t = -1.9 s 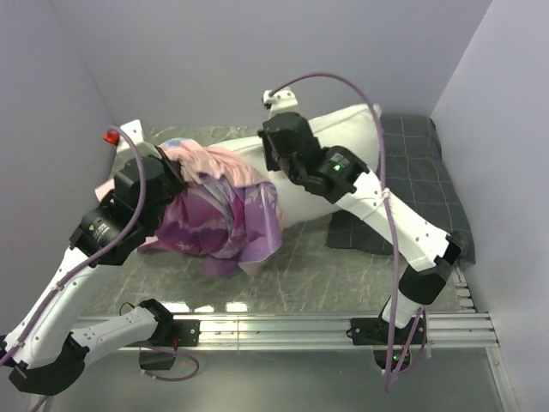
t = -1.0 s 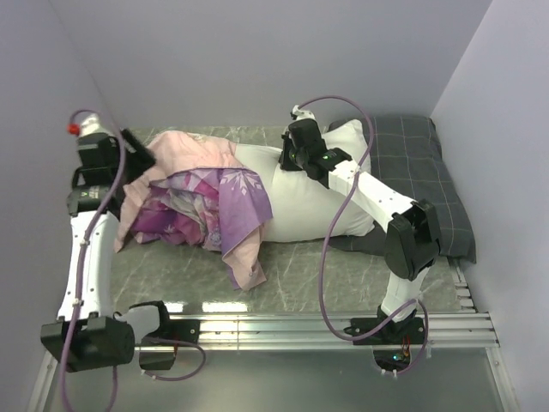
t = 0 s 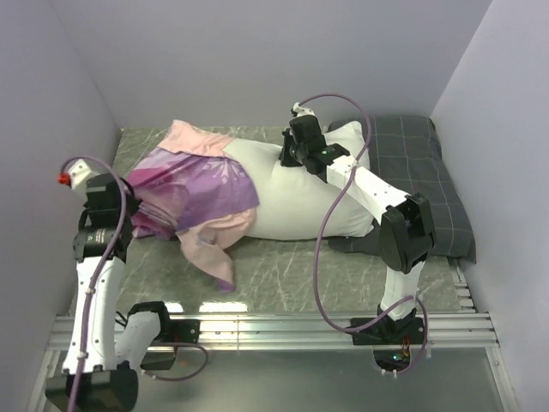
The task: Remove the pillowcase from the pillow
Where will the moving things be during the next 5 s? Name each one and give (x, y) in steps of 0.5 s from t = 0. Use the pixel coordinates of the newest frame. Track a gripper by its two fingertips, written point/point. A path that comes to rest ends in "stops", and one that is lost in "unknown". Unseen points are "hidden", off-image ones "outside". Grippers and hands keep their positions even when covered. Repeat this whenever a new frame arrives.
white pillow: (271, 189) (271, 190) (271, 190) (272, 190) (274, 188) (274, 181) (271, 174) (270, 171) (273, 167) stops
pink and purple pillowcase: (194, 197) (198, 200) (189, 204) (181, 211) (177, 215) (177, 217) (179, 221) (182, 220) (183, 212) (185, 210) (184, 206)
robot's left gripper: (128, 198)/(128, 198) (151, 199)/(174, 186) (208, 209)/(233, 206) (141, 194)/(141, 194) (158, 209)/(158, 209) (161, 203)/(161, 203) (141, 203)/(141, 203) (142, 205)/(142, 205) (144, 179)/(165, 165) (198, 207)/(224, 203) (195, 216)/(196, 215)
robot's right gripper: (282, 158)/(282, 158) (281, 160)/(281, 160) (280, 160)/(280, 160) (279, 160)/(279, 160) (262, 166)/(285, 160) (217, 220)/(237, 204) (248, 183)/(248, 183) (264, 167)/(264, 167) (266, 159)/(266, 159) (256, 159)/(256, 159) (257, 158)/(257, 158)

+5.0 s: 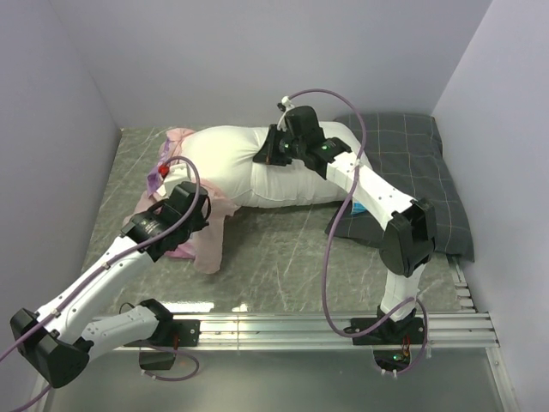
white pillow: (271, 167) (278, 152) (279, 159) (271, 181) (269, 181) (262, 179) (259, 167) (242, 173) (223, 189) stops
pink and purple pillowcase: (184, 208) (184, 182) (179, 184) (171, 208) (169, 214) (163, 210) (169, 221) (166, 226) stops
robot's left gripper: (195, 216)/(198, 215) (175, 220)/(175, 220) (143, 197)/(143, 197) (135, 177)/(156, 161) (170, 172)/(190, 162) (132, 157)/(132, 157) (143, 192)/(163, 175) (124, 162)/(148, 147) (173, 201)/(195, 192) (163, 197)/(187, 189) (166, 205)/(191, 199)
robot's right gripper: (256, 159)/(256, 159) (277, 133)/(277, 133) (286, 149)/(286, 149) (287, 173)/(287, 173) (283, 172)/(283, 172) (288, 172)/(288, 172) (287, 144)/(287, 144) (229, 158)/(229, 158) (185, 197)/(188, 196) (222, 178)/(246, 173) (291, 223)/(317, 220)

